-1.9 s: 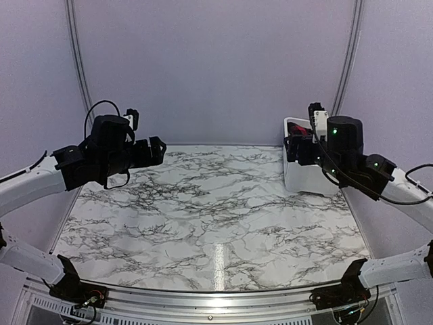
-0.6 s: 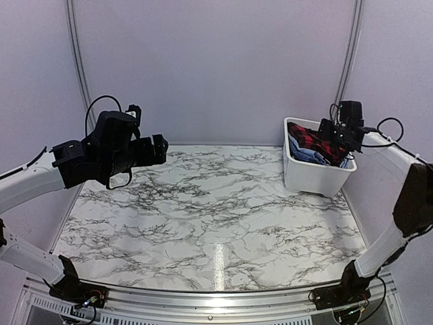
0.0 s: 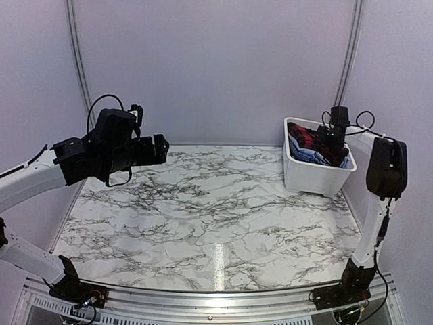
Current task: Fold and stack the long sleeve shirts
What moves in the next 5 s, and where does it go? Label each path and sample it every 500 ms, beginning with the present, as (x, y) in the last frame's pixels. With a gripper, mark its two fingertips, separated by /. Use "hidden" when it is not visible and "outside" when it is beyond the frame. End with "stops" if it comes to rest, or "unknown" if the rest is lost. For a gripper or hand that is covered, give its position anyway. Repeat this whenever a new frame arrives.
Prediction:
red and black plaid shirt: (317, 143) (317, 143) (319, 125) (288, 124) (209, 192) (184, 213) (184, 213) (185, 213) (198, 212) (212, 212) (219, 211)
robot's left gripper: (139, 148)/(168, 145) (140, 149)/(168, 146) (143, 149)/(172, 147) (145, 147)/(174, 144) (118, 150)/(145, 138) (123, 176)/(148, 165) (122, 219)/(143, 207) (134, 220)/(145, 215) (157, 180)/(157, 180) (186, 163)/(195, 159) (158, 167)/(173, 160)
robot's right gripper: (317, 138)/(331, 145) (321, 143)/(321, 143) (317, 104)/(317, 104) (284, 57)/(284, 57) (193, 141)/(204, 136) (207, 157)/(222, 151) (214, 196)/(226, 190) (225, 207)/(228, 205) (252, 215)/(252, 215) (241, 240)/(249, 237) (248, 209)/(265, 203)

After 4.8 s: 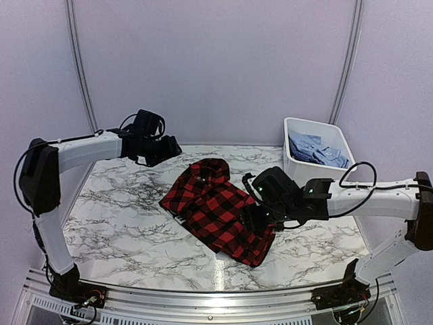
red and black plaid shirt: (219, 211) (219, 211) (223, 213) (221, 218) (220, 223) (218, 229) (217, 228) (216, 228) (215, 225) (216, 223) (218, 222)
robot's left gripper: (165, 158)/(181, 152) (186, 207)/(197, 204) (207, 226)/(213, 224) (176, 214)/(182, 212) (170, 200)/(179, 198) (164, 204)/(177, 200) (165, 205)/(177, 202) (171, 193)/(171, 193) (155, 176)/(155, 176) (153, 159)/(160, 157) (148, 187)/(162, 182)
robot's right gripper: (238, 218)/(257, 211) (254, 197)/(266, 194) (265, 216)/(274, 213) (247, 255)/(257, 250) (229, 220)/(246, 215) (206, 222)/(223, 214) (205, 226)/(218, 218) (214, 219)/(216, 218) (252, 199)/(252, 199) (287, 205)/(287, 205) (297, 208)/(297, 208)

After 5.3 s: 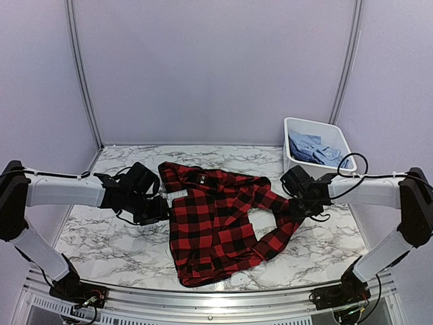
robot's left gripper: (159, 220)/(172, 217) (165, 249)/(175, 248) (176, 265)/(186, 265) (182, 266)/(186, 266) (175, 259)/(186, 260) (177, 267)/(186, 269) (176, 255)/(177, 255) (168, 242)/(179, 244) (175, 263)/(186, 267) (180, 260)/(180, 260) (138, 196)/(138, 196)
robot's right gripper: (303, 209)/(303, 209) (283, 203)/(295, 200) (243, 204)/(254, 201) (235, 212)/(244, 209) (237, 218)/(246, 215) (236, 219)/(245, 216) stops

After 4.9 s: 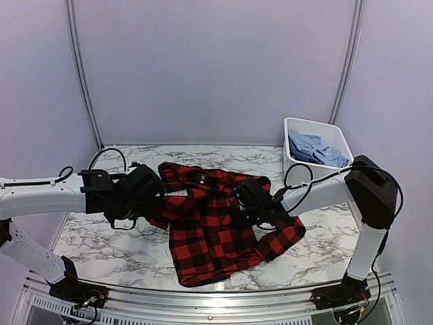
red and black plaid shirt: (218, 221) (216, 219) (214, 218) (210, 216) (210, 216) (210, 217) (210, 217) (210, 215) (212, 210) stops
robot's left gripper: (146, 203)/(146, 203) (96, 162)/(96, 162) (96, 143)/(96, 143) (94, 127)/(94, 127) (97, 135)/(106, 129) (125, 140)/(143, 133) (180, 186)/(194, 182) (186, 203)/(198, 200) (177, 219)/(189, 217) (159, 223)/(171, 222) (145, 198)/(156, 195)
robot's right gripper: (233, 221)/(242, 217) (232, 221)/(242, 218) (234, 224)/(244, 221) (234, 224)/(244, 220) (234, 221)/(245, 217) (220, 198)/(232, 194) (214, 192)/(227, 190) (213, 188)/(215, 188) (224, 148)/(224, 148) (222, 153)/(234, 153) (206, 194)/(218, 191)

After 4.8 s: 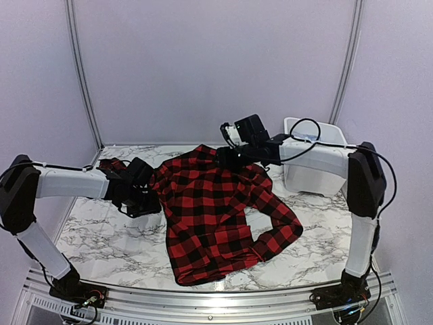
red and black plaid shirt: (211, 209) (211, 209) (211, 209) (211, 209) (210, 210) (205, 213) (202, 217) (202, 217) (202, 217) (202, 217) (198, 216)
robot's left gripper: (148, 211)/(160, 209) (141, 197)/(152, 193) (139, 193)/(149, 189) (142, 190)/(144, 189) (143, 182)/(143, 182) (139, 175)/(140, 175) (128, 167)/(146, 160) (156, 192)/(179, 186) (173, 200)/(196, 194) (165, 210)/(187, 202) (156, 205)/(177, 196)
robot's right gripper: (213, 162)/(225, 160) (212, 241)/(223, 236) (207, 258)/(216, 254) (201, 264)/(207, 262) (186, 254)/(186, 254) (134, 255)/(134, 255) (139, 258)/(151, 248) (200, 235)/(213, 228) (207, 264)/(218, 255) (218, 264)/(222, 261) (227, 255)/(227, 255)

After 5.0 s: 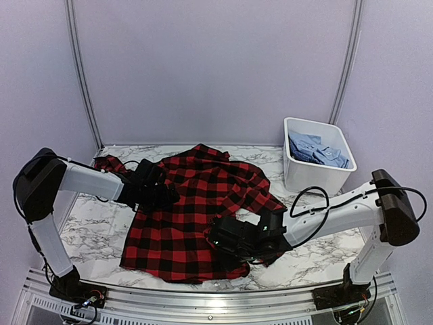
red and black plaid shirt: (198, 216) (195, 217) (192, 217) (191, 217) (191, 217) (188, 217) (187, 213) stops
robot's left gripper: (157, 206)/(178, 197) (145, 201)/(166, 192) (141, 200)/(162, 192) (153, 195)/(175, 188) (132, 223)/(154, 215) (110, 231)/(131, 218) (107, 228)/(128, 217) (125, 209)/(149, 202) (160, 212)/(186, 211) (213, 236)/(236, 244) (213, 235)/(237, 244)
robot's right gripper: (226, 256)/(226, 256) (257, 263)/(257, 263) (250, 263)/(262, 257) (240, 175)/(244, 175) (233, 173)/(234, 173) (233, 175)/(234, 175) (230, 168)/(233, 168) (241, 161)/(252, 161) (279, 201)/(290, 202) (292, 217)/(301, 219) (289, 211)/(289, 211)

